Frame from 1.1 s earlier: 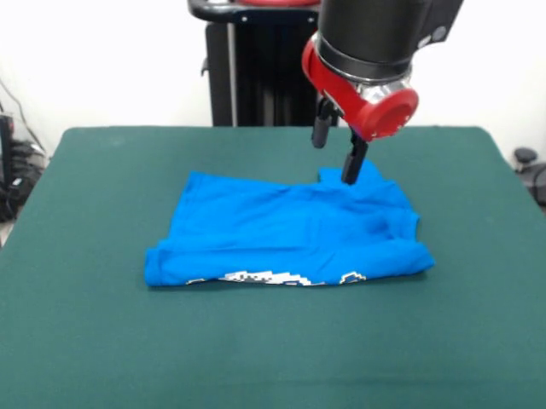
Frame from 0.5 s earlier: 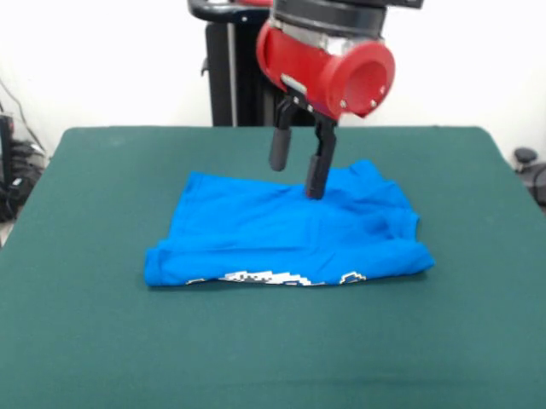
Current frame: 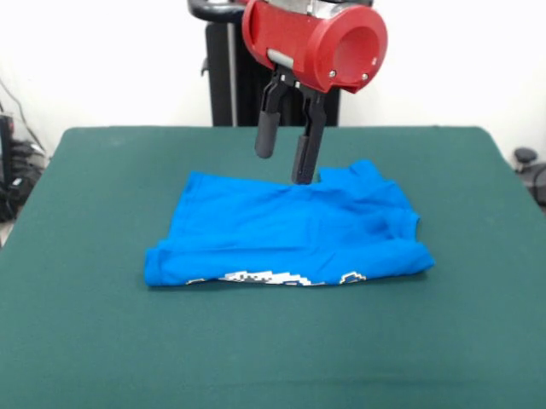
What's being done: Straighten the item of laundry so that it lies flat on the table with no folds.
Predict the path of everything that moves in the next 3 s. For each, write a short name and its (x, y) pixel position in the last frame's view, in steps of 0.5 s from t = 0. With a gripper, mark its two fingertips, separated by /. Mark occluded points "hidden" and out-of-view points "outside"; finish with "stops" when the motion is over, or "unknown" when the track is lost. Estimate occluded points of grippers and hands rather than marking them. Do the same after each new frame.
gripper: (297, 182)/(270, 161) (294, 184)/(268, 164) (297, 176)/(272, 155) (308, 131)/(285, 109) (319, 90)/(294, 72) (322, 103)/(296, 86) (325, 109)/(298, 93)

